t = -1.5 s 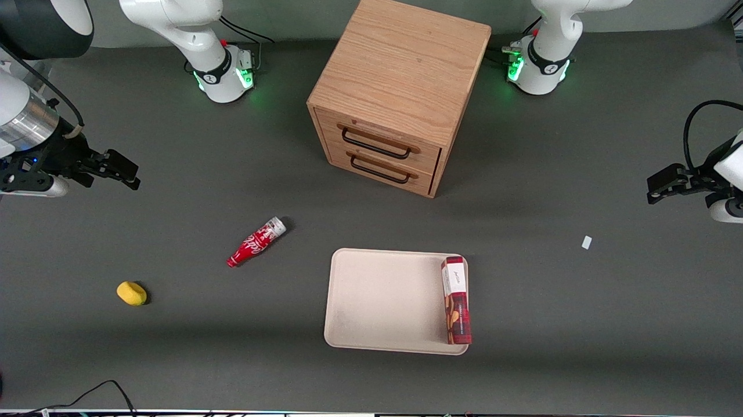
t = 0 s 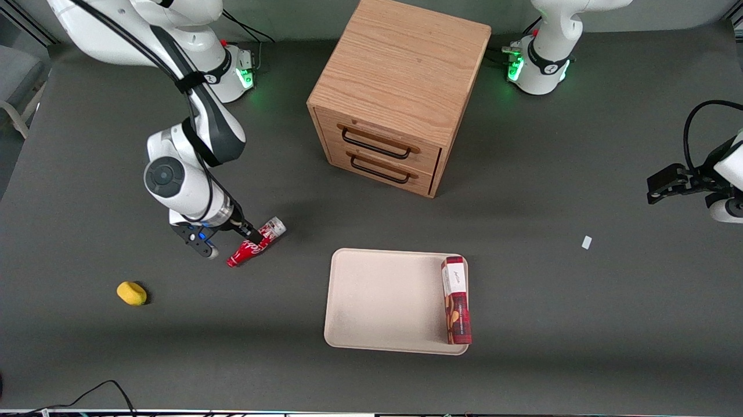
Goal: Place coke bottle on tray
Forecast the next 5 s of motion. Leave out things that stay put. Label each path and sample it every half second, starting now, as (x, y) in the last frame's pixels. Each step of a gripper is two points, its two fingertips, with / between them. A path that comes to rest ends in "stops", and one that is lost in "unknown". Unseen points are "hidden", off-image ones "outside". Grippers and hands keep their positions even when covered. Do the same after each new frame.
red coke bottle: (258, 241) (258, 241) (258, 243) (258, 246) (255, 253) (250, 266) (277, 282) (334, 289) (344, 292) (348, 294) (350, 295)
gripper: (236, 219)/(259, 239) (247, 227)/(267, 248) (254, 231)/(270, 249) (258, 236)/(269, 248) (254, 247)/(266, 259) (244, 257)/(262, 267) (272, 275)/(293, 278) (336, 286)/(355, 285) (336, 287)/(354, 287) (335, 291)/(357, 290) (332, 293)/(362, 290)

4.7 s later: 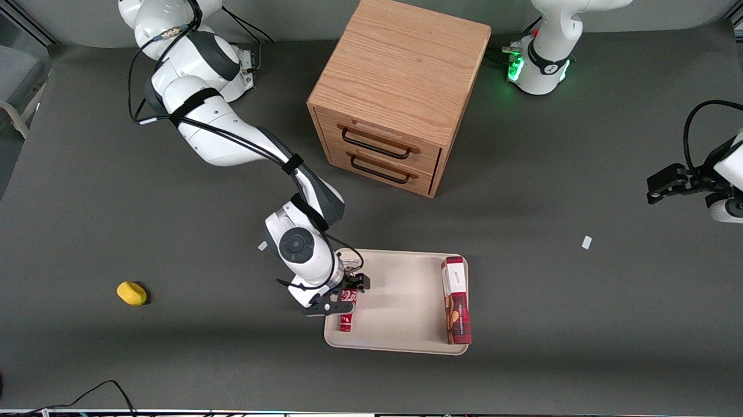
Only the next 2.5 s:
red coke bottle: (349, 295) (351, 295) (352, 295) (356, 295) (364, 295) (371, 294)
gripper: (332, 292)/(362, 290) (332, 293)/(362, 290) (332, 294)/(362, 292) (326, 300)/(359, 298) (245, 290)/(282, 290) (123, 222)/(163, 223)

